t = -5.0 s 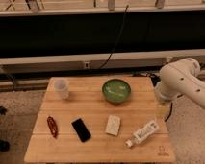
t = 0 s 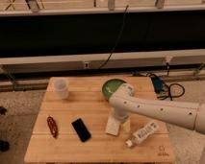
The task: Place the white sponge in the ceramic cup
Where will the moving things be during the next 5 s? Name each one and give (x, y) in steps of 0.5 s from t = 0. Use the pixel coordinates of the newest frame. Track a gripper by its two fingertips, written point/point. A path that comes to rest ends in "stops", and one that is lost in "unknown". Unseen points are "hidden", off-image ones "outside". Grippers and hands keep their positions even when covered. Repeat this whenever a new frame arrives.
robot's right gripper: (126, 132)/(111, 116) (125, 132)/(110, 117) (125, 132)/(109, 118) (125, 133)/(109, 119) stops

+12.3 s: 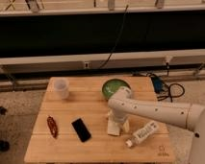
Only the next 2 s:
white sponge: (114, 126) (114, 126) (116, 129) stops

